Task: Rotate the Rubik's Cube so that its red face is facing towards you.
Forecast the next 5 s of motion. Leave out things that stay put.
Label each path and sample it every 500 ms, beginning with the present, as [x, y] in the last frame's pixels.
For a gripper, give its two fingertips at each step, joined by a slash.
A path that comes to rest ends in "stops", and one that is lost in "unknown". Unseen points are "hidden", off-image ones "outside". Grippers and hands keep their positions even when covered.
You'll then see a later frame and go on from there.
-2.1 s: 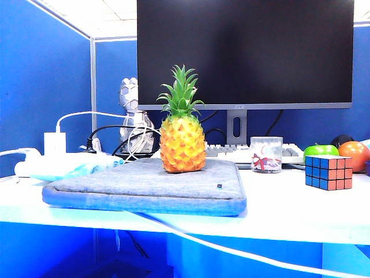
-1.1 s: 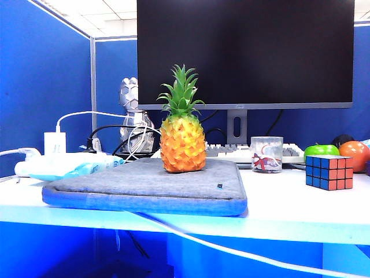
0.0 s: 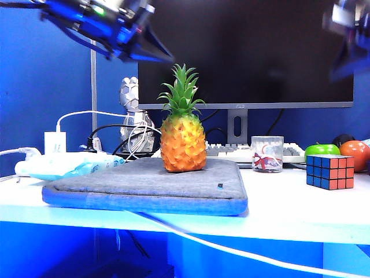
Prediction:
robot's left gripper: [178, 64]/[178, 64] [216, 76]/[216, 76] [262, 76]/[262, 76] [270, 108]/[270, 108] [240, 99]/[240, 99] [241, 99]/[241, 99] [219, 120]/[219, 120] [226, 110]/[226, 110] [228, 110]/[228, 110] [234, 107]/[234, 107] [233, 107]/[233, 107]
robot's right gripper: [330, 72]/[330, 72] [336, 127]/[336, 127] [363, 154]/[363, 154] [310, 147]/[310, 147] [310, 161]/[310, 161] [356, 177]/[356, 177] [333, 156]/[333, 156] [318, 156]/[318, 156] [342, 177]/[342, 177] [341, 152]/[341, 152] [308, 147]/[308, 147]

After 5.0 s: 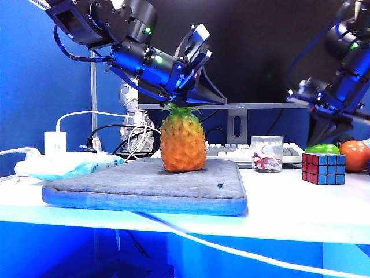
Rubik's Cube: [323, 169] [323, 169] [322, 168] [320, 168] [320, 168] [324, 168] [330, 168] [335, 169] [337, 169] [335, 169] [322, 169]
robot's left gripper: [233, 107]/[233, 107] [235, 105]/[235, 105] [235, 109]/[235, 109] [236, 110]/[236, 110] [236, 112]/[236, 112] [236, 112]/[236, 112] [242, 112]/[242, 112] [246, 115]/[246, 115] stops
robot's right gripper: [308, 147]/[308, 147] [325, 160]/[325, 160] [342, 168]/[342, 168] [324, 119]/[324, 119] [299, 137]/[299, 137] [298, 158]/[298, 158] [284, 163]/[284, 163] [318, 144]/[318, 144] [326, 146]/[326, 146] [330, 152]/[330, 152] [312, 154]/[312, 154]

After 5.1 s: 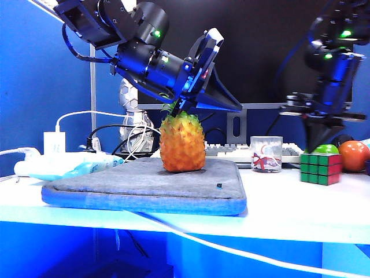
Rubik's Cube: [321, 169] [319, 169] [318, 169] [310, 169] [294, 169] [294, 169] [293, 168] [293, 168] [291, 168] stops
robot's left gripper: [249, 115]/[249, 115] [248, 119]/[248, 119] [248, 119]/[248, 119] [253, 117]/[253, 117] [251, 119]/[251, 119] [250, 120]/[250, 120] [250, 118]/[250, 118] [250, 116]/[250, 116] [251, 116]/[251, 116] [251, 116]/[251, 116] [240, 106]/[240, 106]
robot's right gripper: [308, 154]/[308, 154] [318, 152]/[318, 152] [340, 157]/[340, 157] [329, 164]/[329, 164] [320, 163]/[320, 163] [314, 157]/[314, 157] [308, 160]/[308, 160] [308, 160]/[308, 160] [301, 158]/[301, 158] [306, 158]/[306, 158] [329, 118]/[329, 118]

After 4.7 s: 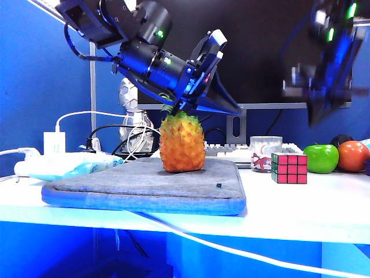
robot's left gripper: [248, 118]/[248, 118] [243, 92]/[243, 92] [242, 70]/[242, 70] outside [93, 3]/[93, 3] [114, 84]/[114, 84] [120, 67]/[120, 67] outside [7, 49]/[7, 49] [10, 63]/[10, 63] [10, 63]/[10, 63]
robot's right gripper: [309, 127]/[309, 127] [356, 105]/[356, 105] [354, 48]/[354, 48] outside outside outside outside outside outside outside outside

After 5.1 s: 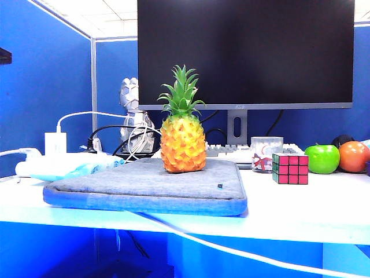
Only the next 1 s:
robot's left gripper: [10, 63]/[10, 63] [10, 63]/[10, 63] outside

